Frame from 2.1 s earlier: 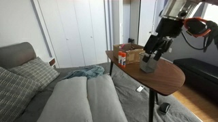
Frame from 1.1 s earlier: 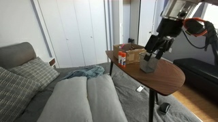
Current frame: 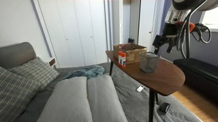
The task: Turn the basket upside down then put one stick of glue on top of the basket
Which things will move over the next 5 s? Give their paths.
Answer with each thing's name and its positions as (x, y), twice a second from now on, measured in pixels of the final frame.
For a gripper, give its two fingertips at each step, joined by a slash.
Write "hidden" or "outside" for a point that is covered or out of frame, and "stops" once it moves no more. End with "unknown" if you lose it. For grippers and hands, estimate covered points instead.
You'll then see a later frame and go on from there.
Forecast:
wire mesh basket: (149, 62) (149, 62) (154, 61) (156, 63) (155, 64) stops
gripper: (168, 52)/(156, 53) (169, 57)/(158, 58) (177, 56)/(165, 58) (180, 60)/(167, 62) (186, 64)/(171, 65) (188, 56)/(174, 59) (175, 49)/(165, 54) (166, 49)/(159, 54) (159, 50)/(154, 55) (153, 52)/(149, 57) (151, 55)/(148, 60)

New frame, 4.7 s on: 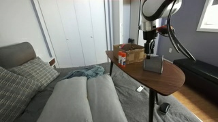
wire mesh basket: (154, 64) (154, 64) (154, 64) (154, 64) (154, 64) (154, 63) (154, 62) (153, 61) (151, 60) (149, 59) (156, 61)
gripper: (152, 54)/(148, 59) (150, 55)/(147, 60) (150, 55)/(147, 60) (150, 55)/(147, 58) (150, 57)/(147, 60) (149, 59)/(147, 63) (148, 58)/(147, 60) (147, 55)/(149, 56) (145, 54)/(148, 56) (143, 54)/(147, 56) (148, 53)/(152, 56)

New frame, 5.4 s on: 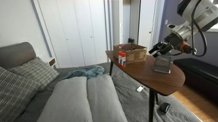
orange and white glue stick: (123, 60) (123, 60) (123, 60) (123, 60) (123, 60) (123, 60) (123, 60) (124, 60) (130, 56) (147, 43) (161, 36)
gripper: (150, 54)/(154, 57) (144, 50)/(147, 54) (137, 48)/(138, 53) (129, 51)/(127, 54) (127, 51)/(123, 54) (126, 52)/(121, 56) (125, 54)/(121, 57) (125, 55)/(123, 57) (130, 52)/(128, 53) (148, 36)/(146, 37) (164, 29)/(162, 30)

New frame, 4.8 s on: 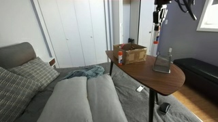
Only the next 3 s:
orange and white glue stick: (157, 35) (166, 38) (167, 45) stops
gripper: (159, 29)/(157, 30) (168, 33)/(167, 34) (169, 39)/(167, 40) (168, 40)/(166, 41) (172, 31)/(168, 34) (176, 17)/(173, 20) (180, 12)/(177, 14)

